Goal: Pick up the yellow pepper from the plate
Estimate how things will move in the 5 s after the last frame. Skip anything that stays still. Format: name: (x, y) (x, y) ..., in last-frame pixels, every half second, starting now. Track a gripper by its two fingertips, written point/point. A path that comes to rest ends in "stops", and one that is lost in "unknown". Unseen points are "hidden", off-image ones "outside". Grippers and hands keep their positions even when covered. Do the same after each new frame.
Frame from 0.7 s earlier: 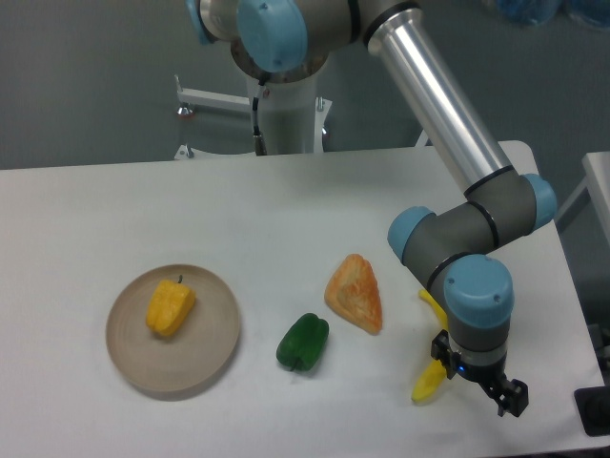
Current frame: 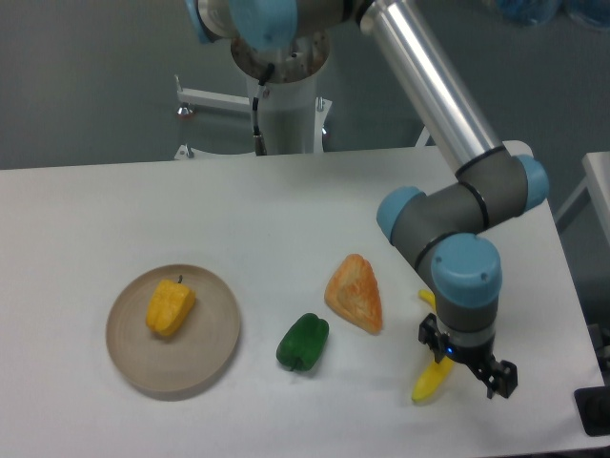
yellow bell pepper: (171, 307) (171, 307) (171, 307) (171, 307) (171, 307) (169, 307) (167, 307) (166, 307) (175, 308) (244, 309) (356, 295)
gripper: (494, 400)/(445, 367) (450, 330)/(398, 304) (314, 307)/(263, 284) (222, 300)/(173, 278) (206, 298)/(160, 276) (196, 304)/(152, 282) (191, 306)/(148, 283) (186, 305)/(158, 290) (183, 304)/(160, 292) (232, 308)/(206, 296) (397, 287)/(368, 277)

